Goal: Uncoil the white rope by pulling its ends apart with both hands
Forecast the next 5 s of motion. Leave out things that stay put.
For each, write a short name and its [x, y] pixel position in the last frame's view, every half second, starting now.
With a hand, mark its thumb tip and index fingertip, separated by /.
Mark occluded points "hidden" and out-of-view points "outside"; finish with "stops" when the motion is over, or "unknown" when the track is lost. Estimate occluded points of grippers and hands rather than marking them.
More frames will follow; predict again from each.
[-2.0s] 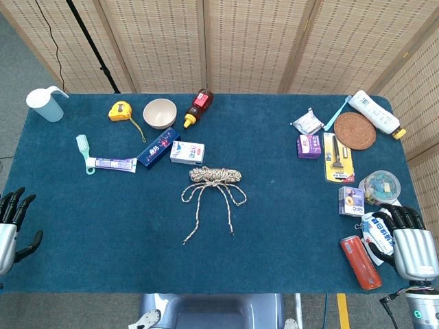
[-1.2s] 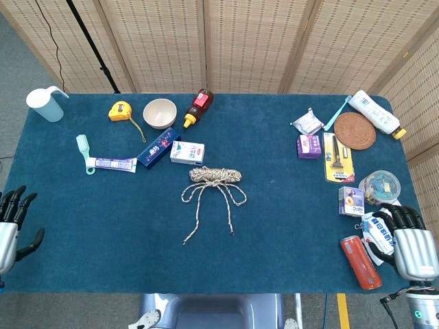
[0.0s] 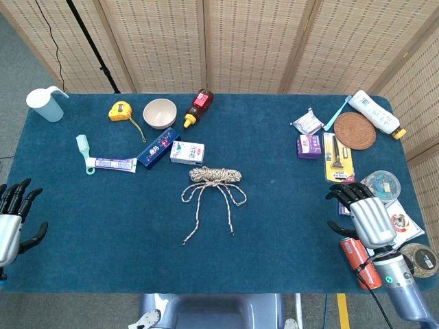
left robot hand: [45, 223]/[41, 190] [51, 213]/[48, 180] [51, 210]/[49, 175] [51, 210]/[50, 176] [47, 212]/[44, 178] [42, 213]/[39, 179] [39, 213]/[37, 179] [41, 212]/[38, 178] [40, 212]/[37, 179] [36, 213]/[34, 180] [35, 214]/[32, 180]
right robot hand: [329, 223]/[327, 197] [284, 219]/[278, 198] [249, 227]/[239, 209] [236, 229]/[226, 214] [232, 231]/[219, 217] [231, 232]/[214, 216] [232, 232]/[217, 219] [233, 230]/[221, 219] [233, 230]/[219, 221] [230, 231]/[217, 221] [226, 227]/[217, 221]

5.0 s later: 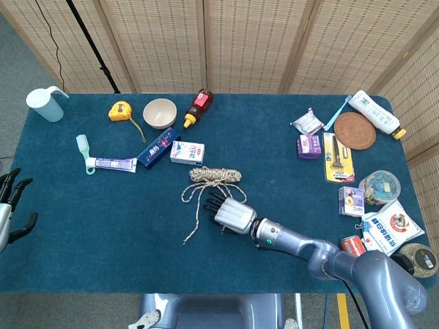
left robot hand: [35, 214]/[32, 180] [36, 213]/[32, 179] [35, 212]/[32, 179] [34, 212]/[31, 178] [33, 212]/[30, 178] [33, 212]/[30, 178] [33, 212]/[30, 178] [37, 212]/[34, 178] [56, 214]/[60, 185] [106, 224]/[121, 207] [141, 233]/[155, 223]
right robot hand: [226, 227]/[217, 221] [226, 227]/[218, 221] [226, 228]/[219, 222] [226, 228]/[219, 223] [226, 227]/[219, 223] [226, 227]/[220, 223] [226, 228]/[220, 223] [227, 227]/[221, 223] [229, 223]/[223, 218] [236, 217]/[232, 212] [240, 217]/[237, 212]

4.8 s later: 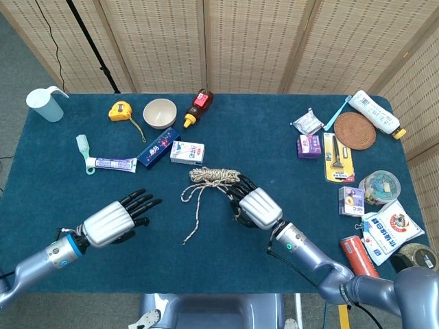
left robot hand: [133, 233]/[147, 222] [152, 233]/[167, 225] [176, 234]/[185, 230] [188, 234]/[194, 231] [190, 235]/[196, 232] [192, 235]/[198, 232] [194, 234]/[199, 232] [195, 234]/[200, 232] [194, 233]/[199, 232] [193, 233]/[198, 232] [187, 230]/[191, 228]
right robot hand: [239, 217]/[236, 212] [241, 217]/[239, 212] [245, 216]/[243, 211] [247, 215]/[246, 210] [249, 214]/[247, 210] [250, 214]/[248, 209] [252, 213]/[250, 209] stops

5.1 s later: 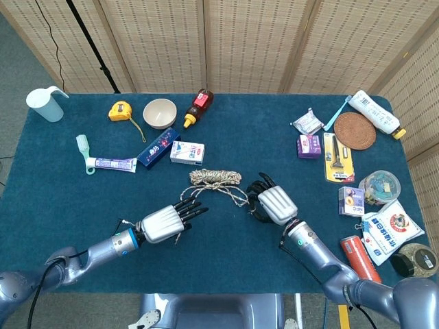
left robot hand: [185, 229]/[189, 227] [162, 215]/[166, 212] [142, 204]/[145, 200] [125, 197]/[127, 194] [104, 195]/[106, 190] [82, 194]/[83, 188] [65, 193]/[66, 187] [49, 191]/[49, 186] [40, 190]/[40, 185] [61, 188]/[61, 184] [101, 193]/[103, 187]
right robot hand: [254, 211]/[252, 206] [261, 204]/[259, 198] [271, 195]/[270, 190] [283, 190]/[282, 185] [298, 187]/[298, 182] [314, 186]/[314, 181] [325, 186]/[326, 181] [333, 186]/[334, 181] [334, 187]/[335, 181] [318, 189]/[318, 184] [292, 199]/[291, 193]

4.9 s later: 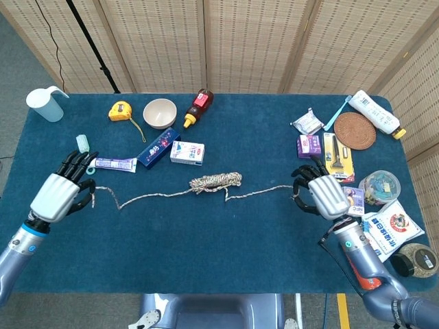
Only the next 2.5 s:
left robot hand: [93, 191]/[93, 186] [136, 201]/[143, 190] [112, 205]/[121, 178] [82, 210]/[90, 172] [34, 226]/[34, 185] [14, 244]/[10, 204]
right robot hand: [296, 196]/[296, 191] [276, 210]/[274, 204] [297, 202]/[292, 184] [322, 198]/[315, 173] [360, 208]/[357, 198] [377, 224]/[375, 215]

